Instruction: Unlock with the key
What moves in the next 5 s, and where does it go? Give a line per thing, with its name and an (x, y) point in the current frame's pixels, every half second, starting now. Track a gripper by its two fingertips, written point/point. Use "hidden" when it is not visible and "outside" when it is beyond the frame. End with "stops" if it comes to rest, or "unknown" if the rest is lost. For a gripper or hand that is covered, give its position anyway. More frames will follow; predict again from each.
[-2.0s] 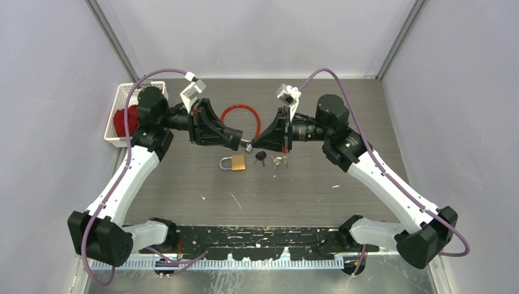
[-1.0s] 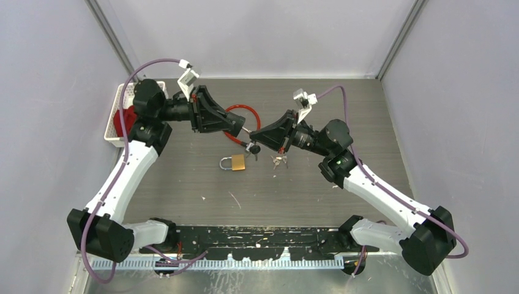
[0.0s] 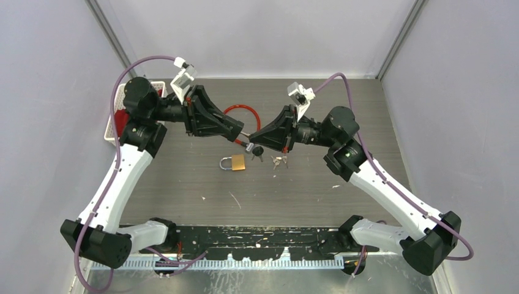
black padlock: (230, 128) (236, 132) (240, 132) (239, 125) stops
black-headed keys: (255, 147) (262, 152) (267, 157) (268, 154) (267, 151) (267, 150) (267, 149) (266, 148) (265, 148) stops
robot's right gripper: (249, 139)/(249, 138) (250, 140)/(251, 140) (264, 148)/(264, 147) (256, 142)/(256, 141) (265, 141)/(265, 140) (262, 140)/(262, 139) (264, 138)/(264, 137) (262, 139)/(263, 138) (261, 137)/(261, 137) (259, 137)/(259, 136) (256, 136)/(256, 135)

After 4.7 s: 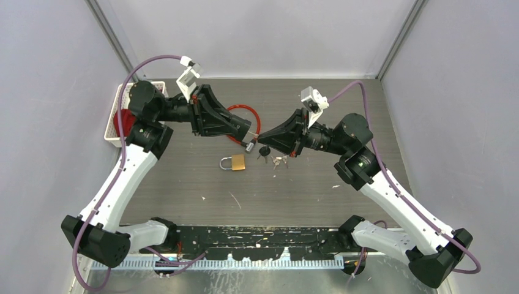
black padlock: (238, 127) (237, 125) (236, 124) (234, 121) (231, 120) (233, 125) (235, 129) (236, 132) (237, 136) stops
black-headed keys: (263, 147) (260, 146) (260, 144) (258, 142) (254, 140) (255, 145) (256, 149) (258, 152) (259, 155) (258, 156) (254, 153)
robot's left gripper: (241, 124)/(239, 129) (239, 122)/(237, 128) (239, 120)/(238, 125) (238, 118)/(238, 122) (236, 115)/(235, 120) (239, 119)/(238, 125) (240, 122)/(240, 128) (240, 126)/(239, 132) (240, 131)/(239, 137) (241, 138)/(239, 144) (242, 138)/(240, 143)
robot's right gripper: (258, 137)/(258, 136) (255, 136)/(255, 135) (255, 134)/(255, 133) (252, 132)/(252, 131) (246, 133)/(246, 132) (248, 138)/(248, 137) (252, 139)/(252, 138) (254, 140)/(255, 139) (255, 143)/(255, 142) (253, 144)/(253, 143) (247, 142)/(247, 141)

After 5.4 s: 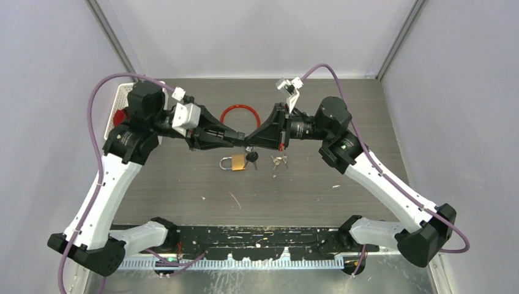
black padlock: (234, 137) (235, 147) (246, 153) (245, 152) (241, 151) (233, 160) (220, 200) (207, 211) (206, 217) hidden hidden
black-headed keys: (251, 152) (256, 158) (266, 159) (268, 161) (261, 157) (255, 170) (196, 191) (190, 201) (186, 205) stops
robot's left gripper: (237, 136)/(236, 144) (239, 152)/(237, 159) (250, 151)/(249, 156) (249, 151)/(248, 156) (247, 148)/(246, 154) (240, 149)/(239, 156) (227, 167)/(227, 168) (212, 181)/(211, 185) (200, 210)/(194, 218) (206, 204)/(202, 212) (211, 175)/(206, 191)
robot's right gripper: (245, 139)/(245, 139) (247, 139)/(247, 133) (254, 142)/(256, 125) (249, 147)/(251, 137) (248, 146)/(249, 140) (248, 145)/(250, 141) (253, 136)/(253, 136) (261, 141)/(267, 136) (269, 143)/(279, 138) (270, 142)/(280, 137) (272, 144)/(284, 138)

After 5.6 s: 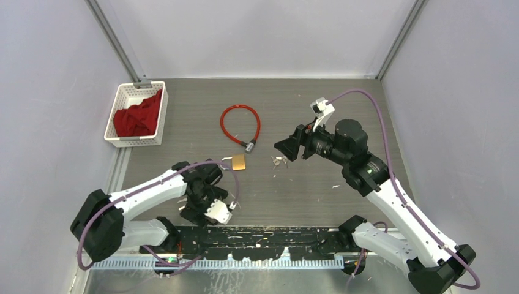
black padlock: hidden hidden (258, 193) (262, 193) (268, 192) stops
black-headed keys: (186, 205) (191, 202) (225, 193) (240, 188) (247, 185) stops
small silver keys: (283, 161) (283, 161) (283, 161) (283, 161) (283, 161) (283, 161) (283, 161) (283, 160) (279, 158) (275, 155) (267, 151)
robot's left gripper: (209, 200)/(194, 221) (209, 201)/(202, 213) (249, 187)/(245, 199) (266, 181)/(260, 203) (242, 147)/(245, 172) (191, 114)/(211, 130) (191, 126)/(210, 139) (194, 132)/(212, 145) (194, 133)/(213, 146) (211, 140)/(226, 150) (233, 153)/(240, 163)
robot's right gripper: (276, 144)/(289, 137) (277, 143)/(290, 136) (285, 138)/(301, 133) (303, 122)/(322, 122) (303, 120)/(321, 123) (284, 150)/(296, 149) (281, 154)/(290, 153) (281, 158)/(289, 157) (284, 156)/(285, 156) (274, 146)/(274, 146) (257, 144)/(258, 144)

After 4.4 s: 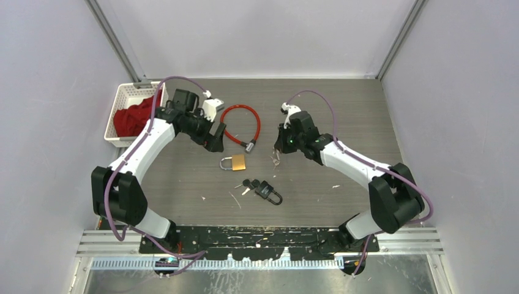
small silver keys: (277, 155) (268, 151) (259, 147) (250, 147) (249, 149) (247, 148) (246, 149) (240, 156) (235, 162) stops
robot's left gripper: (208, 139)/(223, 149) (231, 154)/(239, 163) (238, 155)/(243, 163) (241, 156)/(244, 161) (242, 153)/(246, 157) (242, 153)/(246, 156) (243, 153)/(243, 153) (235, 159)/(236, 159) (229, 163)/(229, 163) (230, 167)/(230, 167) (231, 168)/(231, 168)
robot's right gripper: (276, 147)/(276, 146) (259, 144)/(259, 144) (257, 140)/(257, 140) (257, 142)/(257, 142) (255, 143)/(255, 143) (251, 140)/(251, 140) (248, 143)/(248, 143) (244, 136)/(250, 141) (244, 148)/(246, 147) (236, 162)/(237, 159) (233, 161)/(234, 159)

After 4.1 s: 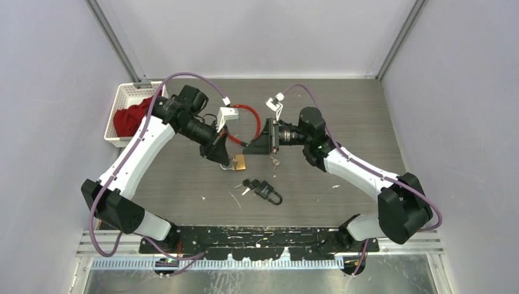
robot's right gripper: (242, 152)/(244, 151) (235, 160)/(236, 157) (232, 162)/(233, 159) (232, 159)/(233, 156) (234, 154)/(235, 152) (233, 160)/(233, 159) (234, 160)/(234, 160) (242, 160)/(242, 160) stops

